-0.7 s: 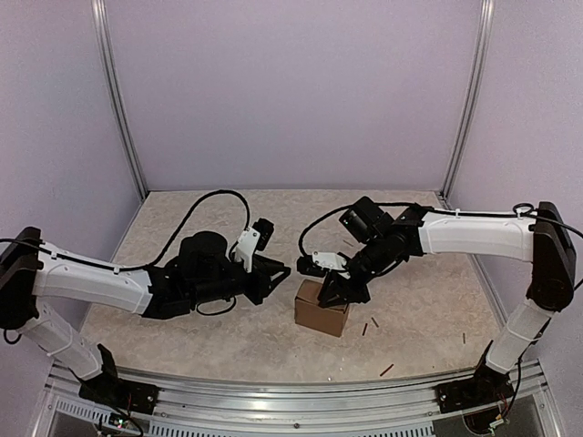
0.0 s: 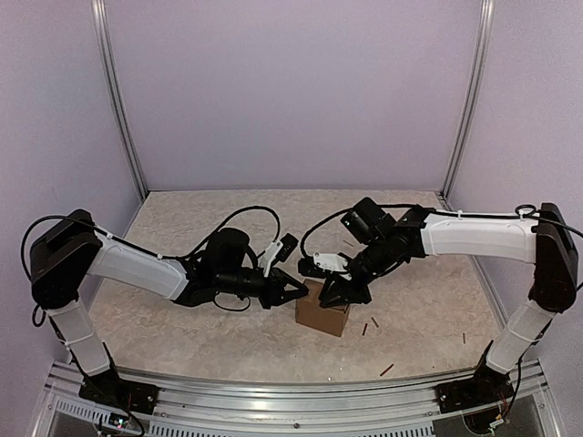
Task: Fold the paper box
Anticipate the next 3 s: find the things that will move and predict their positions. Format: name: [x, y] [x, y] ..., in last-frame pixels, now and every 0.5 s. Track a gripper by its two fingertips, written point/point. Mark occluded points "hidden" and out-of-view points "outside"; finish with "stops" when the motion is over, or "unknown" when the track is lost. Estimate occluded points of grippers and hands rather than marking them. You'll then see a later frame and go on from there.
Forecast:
robot's left gripper: [305, 289]/[306, 291] [309, 288]/[310, 289] [308, 287]/[310, 289] [308, 288]/[310, 289] [308, 287]/[310, 288] [300, 206]/[312, 214] [194, 214]/[227, 216]
robot's right gripper: [323, 306]/[322, 300] [343, 289]/[342, 284] [348, 307]/[347, 302] [353, 296]/[352, 291] [349, 301]/[348, 296] [376, 246]/[378, 232] [399, 223]/[427, 201]

